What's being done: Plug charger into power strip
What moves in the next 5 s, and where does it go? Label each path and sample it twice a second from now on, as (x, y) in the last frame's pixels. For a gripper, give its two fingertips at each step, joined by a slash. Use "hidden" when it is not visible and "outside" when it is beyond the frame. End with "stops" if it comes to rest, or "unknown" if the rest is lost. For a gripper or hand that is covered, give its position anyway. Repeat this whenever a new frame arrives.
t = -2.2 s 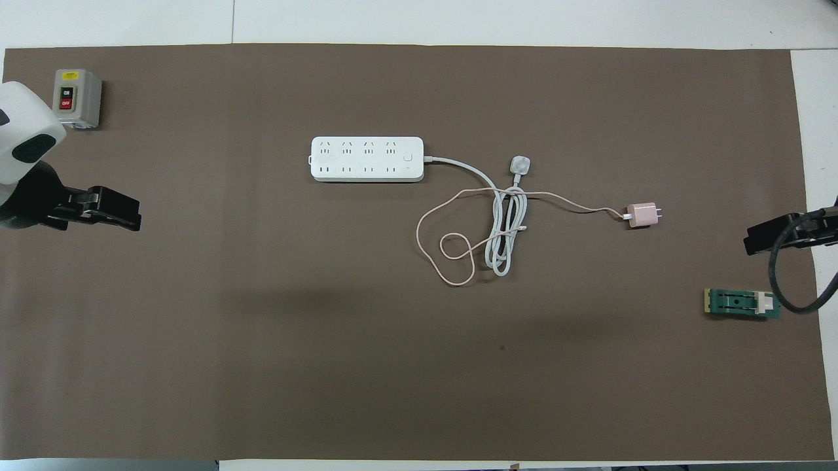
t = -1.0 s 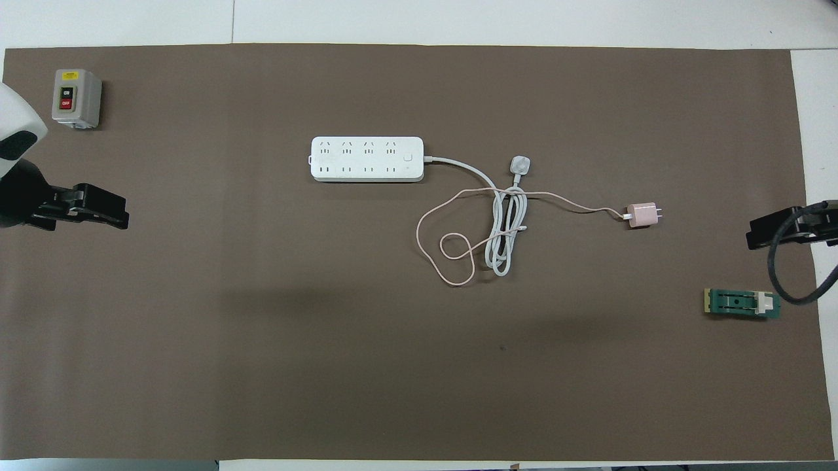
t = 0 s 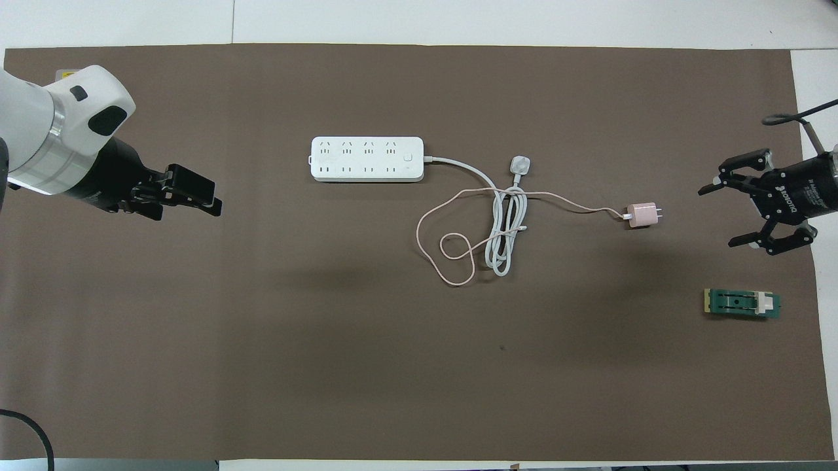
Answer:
pink charger with cable: (642, 215) (642, 215) (642, 215) (642, 215) (640, 213) (629, 207) (577, 195) (484, 199) (411, 200) (370, 204) (355, 194)
robot's left gripper: (217, 207)/(162, 212) (273, 169)/(242, 186) (299, 147)/(299, 171) (303, 169)/(315, 183) (323, 180)/(333, 195) (340, 179)/(346, 194) (339, 178)/(345, 193) (337, 177)/(343, 192) (336, 176)/(342, 191) (337, 178)/(343, 191) (336, 183)/(344, 194)
robot's right gripper: (729, 240)/(701, 192) (684, 237)/(667, 192) (664, 238)/(651, 194) (655, 236)/(643, 193) (645, 227)/(639, 204) (633, 221)/(626, 198) (583, 206)/(575, 180) (490, 213)/(482, 186) (419, 213)/(415, 186) (375, 218)/(372, 190) (360, 209)/(358, 182)

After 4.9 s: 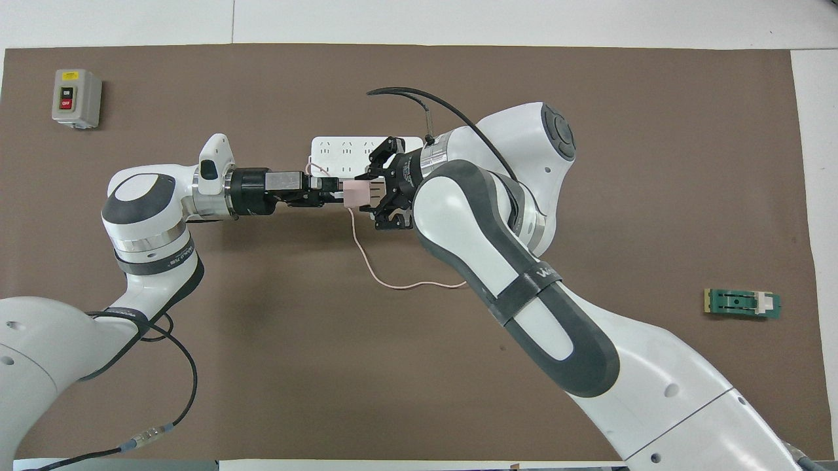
pink charger with cable: (356, 194) (344, 195) (344, 194) (343, 191) (343, 189) (333, 177) (287, 166) (213, 207) (138, 249) (107, 246) (101, 224)
robot's left gripper: (336, 183)/(343, 194) (336, 185)/(344, 195) (336, 184)/(343, 193) (341, 186)/(343, 189) (341, 184)/(343, 187) (335, 174)/(337, 176) (289, 156)/(285, 163) (214, 195)/(203, 205) (146, 246)/(128, 255) (114, 242)/(94, 250) (98, 208)/(77, 220)
robot's right gripper: (363, 208)/(360, 181) (351, 209)/(348, 182) (352, 207)/(349, 180) (350, 205)/(348, 178) (357, 209)/(355, 166) (407, 194)/(404, 143) (491, 187)/(480, 134) (601, 193)/(569, 145) (704, 193)/(651, 166) (770, 182)/(706, 178) (821, 193)/(747, 197)

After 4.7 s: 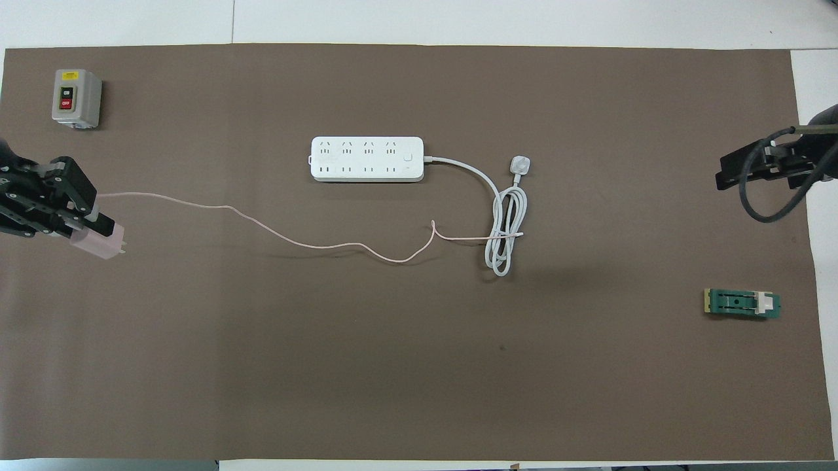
pink charger with cable: (98, 238) (102, 217) (114, 199) (225, 156) (293, 156) (306, 156) (318, 160) stops
robot's left gripper: (105, 227)/(85, 235) (107, 206)/(87, 220) (113, 189)/(95, 206) (223, 145)/(216, 164) (290, 148)/(288, 163) (301, 149)/(300, 164) (315, 152)/(314, 167) stops
robot's right gripper: (792, 180)/(723, 181) (821, 200)/(746, 204) (800, 206)/(729, 211) (802, 197)/(731, 202) (801, 211)/(729, 215) stops

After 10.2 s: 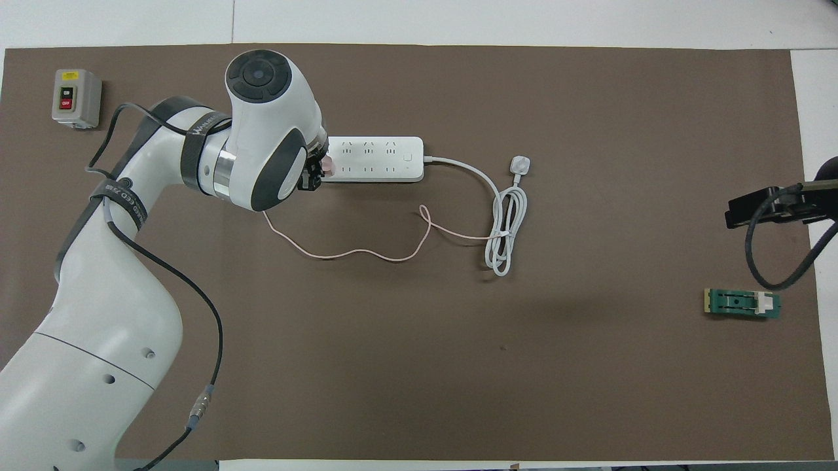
robot's left gripper: (319, 157)/(318, 172) (308, 136)/(305, 177) (258, 92)/(255, 145) (132, 85)/(100, 138) (57, 127)/outside (83, 133)/(16, 155) (107, 173)/(35, 186) (104, 225)/(28, 231) (117, 223)/(45, 228) stops

